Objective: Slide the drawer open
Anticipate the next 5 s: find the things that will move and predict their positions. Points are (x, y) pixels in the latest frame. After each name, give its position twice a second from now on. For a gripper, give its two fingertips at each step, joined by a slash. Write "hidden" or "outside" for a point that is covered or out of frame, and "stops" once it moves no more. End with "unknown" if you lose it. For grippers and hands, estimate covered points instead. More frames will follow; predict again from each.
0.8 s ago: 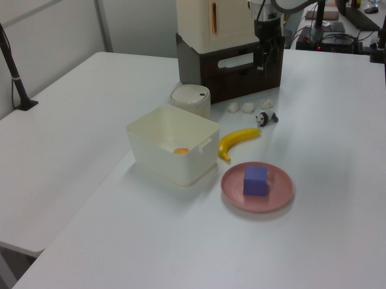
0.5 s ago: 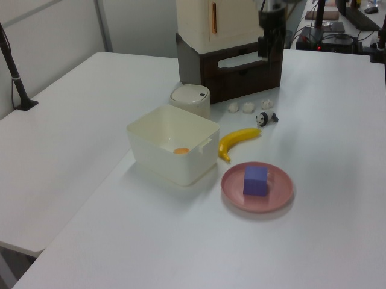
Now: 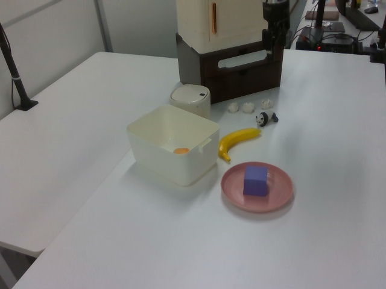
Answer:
gripper: (282, 45)/(271, 58) (284, 44)/(272, 57) (291, 42)/(279, 55) (293, 46)/(283, 59) (290, 53)/(280, 66) (278, 59)/(268, 72) (274, 51)/(270, 64) (260, 44)/(258, 58) (259, 49)/(261, 64) (253, 54)/(254, 69) (251, 59)/(253, 70)

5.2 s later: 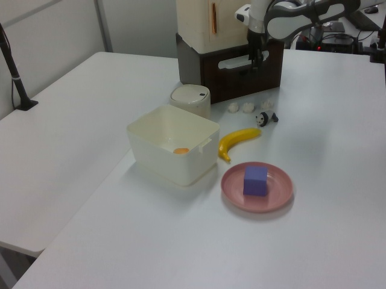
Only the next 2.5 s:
dark brown wooden drawer with white handle: (242, 61) (244, 62) (247, 65) stops
gripper: (251, 61)/(253, 70) (255, 65)/(258, 73) (263, 67)/(269, 74) (274, 67)/(280, 74) (278, 58)/(279, 68) (279, 60)/(268, 69)

